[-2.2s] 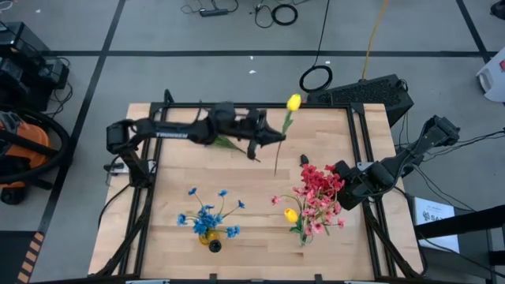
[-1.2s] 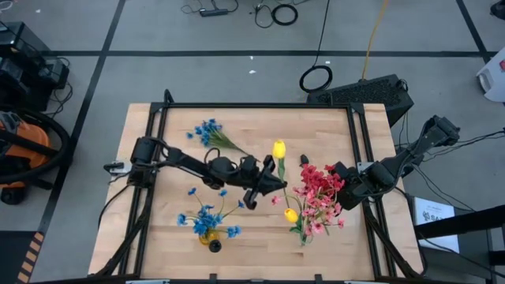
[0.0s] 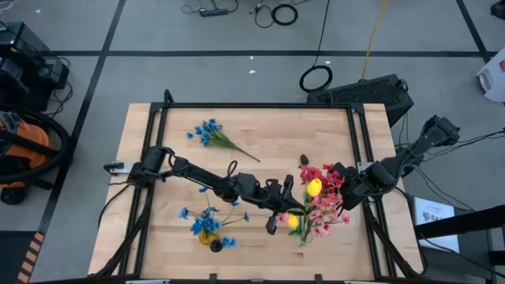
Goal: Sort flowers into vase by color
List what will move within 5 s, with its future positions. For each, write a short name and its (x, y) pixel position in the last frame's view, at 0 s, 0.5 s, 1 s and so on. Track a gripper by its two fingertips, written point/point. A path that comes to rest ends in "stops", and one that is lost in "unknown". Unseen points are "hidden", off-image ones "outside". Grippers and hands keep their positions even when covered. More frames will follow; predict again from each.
yellow tulip: (310, 205) (306, 205) (302, 204) (298, 204) (294, 200) (285, 192) (272, 170) (271, 172) stops
yellow tulip: (297, 227) (299, 227) (301, 226) (303, 226) (300, 213) (299, 211) (294, 210) stops
clear glass vase: (305, 236) (307, 238) (310, 240) (312, 242) (314, 242) (318, 245) (313, 248) stops
pink flower bunch: (319, 216) (316, 211) (313, 206) (310, 200) (286, 198) (284, 200) (279, 199) stops
red flower bunch: (318, 190) (311, 188) (305, 186) (298, 185) (264, 202) stops
robot's left gripper: (309, 214)/(309, 214) (309, 216)/(307, 220) (305, 218)/(300, 228) (300, 206)/(296, 217) (301, 192)/(298, 203) (282, 180)/(282, 189) (261, 151)/(262, 160) (241, 144)/(242, 153) (221, 140)/(223, 148) (214, 140)/(216, 149) (214, 139)/(215, 148)
robot's right gripper: (322, 190)/(324, 189) (322, 190)/(324, 189) (325, 189)/(326, 187) (328, 183)/(329, 182) (326, 181)/(328, 180) (327, 183)/(329, 181) (320, 184)/(322, 183) (292, 186)/(295, 182) (290, 188)/(297, 181) (298, 203)/(310, 195) (298, 212)/(312, 204)

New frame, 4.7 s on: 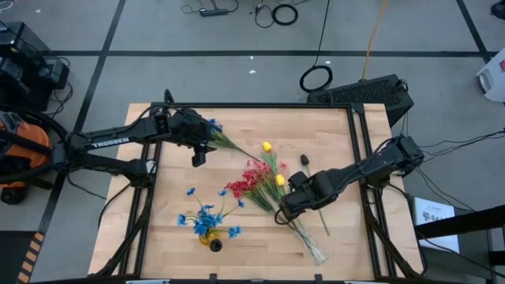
yellow tulip: (270, 175) (270, 175) (270, 175) (270, 175) (270, 175) (267, 172) (261, 163) (260, 160) (261, 162) (266, 168) (268, 172)
yellow tulip: (294, 210) (294, 210) (294, 210) (294, 210) (293, 209) (289, 205) (277, 188) (269, 173) (265, 166) (260, 161) (256, 155)
clear glass vase: (313, 248) (313, 248) (313, 248) (314, 248) (314, 247) (309, 239) (300, 219) (298, 209) (297, 201) (293, 193) (289, 190)
pink flower bunch: (277, 197) (277, 197) (277, 197) (277, 197) (277, 197) (273, 191) (264, 173) (259, 159) (255, 150) (250, 139) (247, 131)
red flower bunch: (261, 202) (261, 202) (261, 202) (261, 202) (261, 202) (257, 197) (248, 177) (244, 161) (241, 153) (238, 145) (231, 139)
robot's left gripper: (215, 140)/(216, 149) (214, 139)/(215, 148) (214, 139)/(215, 148) (214, 139)/(215, 148) (215, 141)/(216, 150) (215, 142)/(216, 151) (215, 142)/(216, 151) (215, 141)/(215, 150) (203, 124)/(205, 134) (206, 139)/(207, 147) (224, 140)/(226, 147)
robot's right gripper: (295, 206)/(308, 198) (299, 218)/(316, 209) (295, 240)/(312, 227) (293, 247)/(308, 234) (299, 241)/(307, 234) (296, 232)/(303, 226) (289, 212)/(295, 206) (283, 197)/(289, 191) (284, 193)/(291, 186) (280, 183)/(287, 177) (272, 179)/(279, 172)

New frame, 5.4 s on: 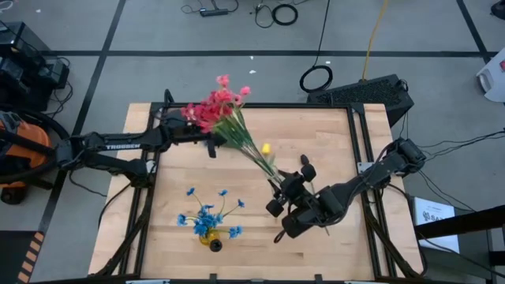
yellow tulip: (253, 151) (249, 151) (262, 153) (278, 148) (286, 140) (271, 143) (264, 150) (259, 156) (256, 159) (256, 157) (250, 157)
clear glass vase: (286, 188) (280, 176) (282, 176) (293, 171) (300, 163) (296, 164) (292, 166) (290, 168) (290, 169) (292, 169) (283, 167)
pink flower bunch: (244, 125) (236, 139) (255, 136) (275, 124) (293, 121) (272, 130) (260, 138) (252, 146) (247, 149) (246, 146) (241, 144)
red flower bunch: (226, 135) (225, 148) (248, 147) (270, 136) (286, 141) (265, 143) (254, 149) (247, 158) (243, 162) (245, 162) (241, 165)
robot's left gripper: (237, 125)/(238, 133) (240, 126)/(239, 136) (241, 133)/(241, 142) (240, 137)/(240, 145) (240, 135)/(240, 144) (241, 143)/(240, 152) (241, 144)/(241, 153) (242, 145)/(241, 154) (234, 132)/(234, 141) (199, 113)/(205, 118) (225, 136)/(231, 139)
robot's right gripper: (270, 177)/(277, 170) (268, 165)/(274, 158) (271, 163)/(278, 157) (282, 162)/(289, 157) (283, 157)/(287, 151) (284, 159)/(289, 151) (276, 167)/(279, 159) (274, 170)/(277, 161) (274, 168)/(277, 159) (277, 170)/(278, 160) (269, 165)/(271, 154)

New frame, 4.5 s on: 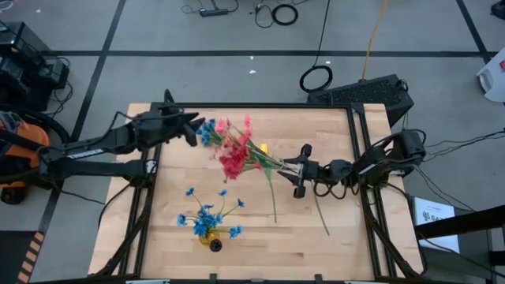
yellow tulip: (256, 157) (250, 157) (245, 167) (240, 170) (243, 155) (243, 145) (236, 151) (235, 152) (233, 154) (251, 161) (273, 168)
clear glass vase: (292, 169) (283, 167) (279, 174) (275, 176) (273, 168) (270, 163) (268, 167) (269, 167) (270, 167) (268, 166) (264, 165)
pink flower bunch: (246, 146) (241, 144) (234, 156) (229, 156) (236, 136) (239, 121) (226, 126) (226, 128) (226, 130) (251, 128) (283, 124)
red flower bunch: (245, 162) (241, 165) (235, 177) (230, 177) (233, 159) (233, 143) (225, 148) (227, 151) (228, 153) (255, 159) (288, 166)
robot's left gripper: (199, 113)/(205, 118) (225, 136)/(231, 139) (240, 143)/(245, 147) (239, 143)/(245, 147) (242, 148)/(247, 153) (256, 148)/(259, 155) (258, 156)/(259, 164) (258, 157)/(259, 165) (259, 161)/(259, 171) (261, 158)/(261, 169) (261, 157)/(261, 167)
robot's right gripper: (277, 170)/(278, 160) (269, 165)/(271, 154) (270, 178)/(270, 167) (263, 182)/(263, 172) (263, 166)/(265, 156) (266, 165)/(267, 155) (257, 173)/(258, 162) (258, 173)/(259, 162) (264, 171)/(265, 160) (263, 172)/(263, 161) (260, 170)/(261, 159)

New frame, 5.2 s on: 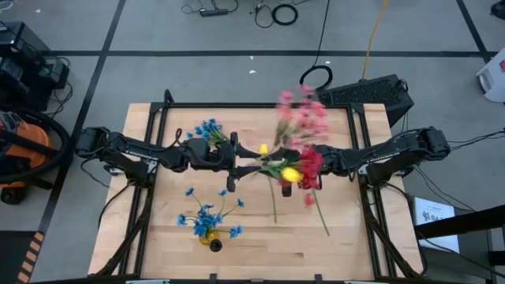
yellow tulip: (282, 171) (269, 173) (252, 177) (253, 181) (250, 181) (247, 180) (246, 175) stops
clear glass vase: (263, 164) (259, 168) (255, 171) stops
pink flower bunch: (296, 123) (284, 129) (265, 134) (265, 139) (262, 139) (260, 137) (261, 133) stops
red flower bunch: (301, 169) (287, 172) (266, 178) (264, 183) (261, 184) (259, 182) (256, 177) stops
robot's left gripper: (261, 157)/(261, 167) (259, 162)/(259, 172) (252, 170)/(252, 179) (251, 170)/(251, 179) (250, 167)/(250, 176) (250, 167)/(250, 176) (249, 164)/(250, 173) (241, 163)/(242, 172) (222, 159)/(223, 168) (210, 158)/(212, 166) (209, 157)/(211, 165)
robot's right gripper: (258, 170)/(259, 159) (257, 172)/(259, 162) (254, 176)/(256, 167) (251, 181)/(252, 171) (253, 179)/(254, 170) (253, 179)/(255, 170) (254, 181)/(256, 169) (262, 181)/(265, 165) (299, 167)/(307, 154) (308, 163)/(321, 155) (307, 171)/(321, 164)

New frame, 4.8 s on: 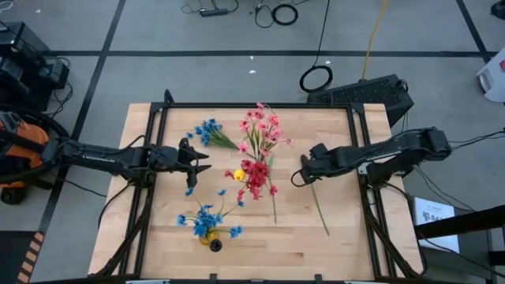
black tulip: (314, 192) (314, 192) (315, 195) (313, 211) (303, 225) (274, 221) (246, 217) (243, 211) (241, 211) (225, 205) (189, 182)
robot's left gripper: (209, 157)/(211, 165) (209, 157)/(211, 165) (210, 155)/(212, 164) (208, 147)/(209, 157) (226, 173)/(227, 186) (240, 202)/(239, 216) (241, 203)/(239, 218) (243, 198)/(242, 209) (242, 207)/(242, 207) (223, 198)/(223, 198) (175, 158)/(175, 159)
robot's right gripper: (311, 168)/(325, 162) (299, 176)/(311, 171) (304, 181)/(304, 181) (304, 193)/(304, 193) (299, 217)/(299, 217) (269, 219)/(269, 219) (240, 213)/(240, 213) (237, 208)/(237, 208) (237, 209)/(237, 207) (254, 204)/(256, 193) (285, 205)/(289, 196)

